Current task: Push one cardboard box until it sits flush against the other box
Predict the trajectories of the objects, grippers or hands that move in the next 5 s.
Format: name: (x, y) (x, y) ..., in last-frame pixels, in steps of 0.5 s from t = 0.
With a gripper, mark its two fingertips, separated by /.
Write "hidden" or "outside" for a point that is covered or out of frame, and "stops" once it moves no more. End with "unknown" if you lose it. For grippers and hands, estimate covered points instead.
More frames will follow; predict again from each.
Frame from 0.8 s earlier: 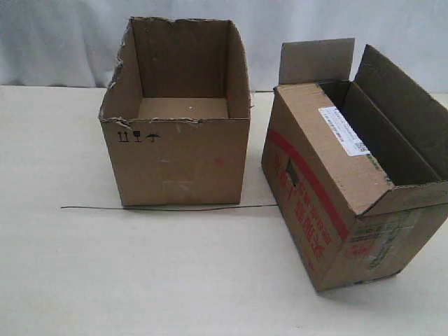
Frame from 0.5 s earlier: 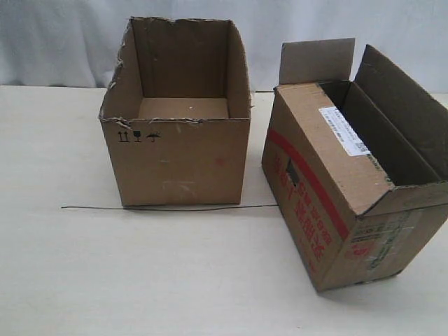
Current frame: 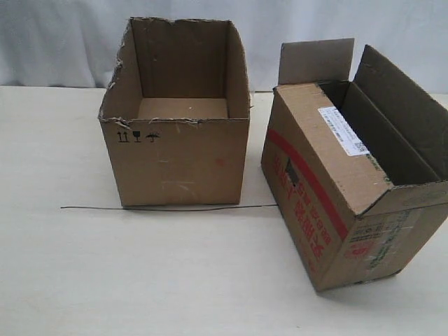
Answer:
cardboard box with red print: (354, 175) (354, 175) (341, 157) (320, 126) (316, 118) (316, 118) (316, 118) (311, 117) (305, 117) (299, 116) (299, 116)
robot's right gripper: outside (416, 311)/(420, 310) (346, 225)/(349, 224) (312, 174)/(315, 174) (314, 127)/(317, 127) outside (349, 133)/(350, 135) (330, 142)/(331, 144) (309, 145)/(310, 147) (314, 143)/(315, 145) (428, 72)/(430, 74)

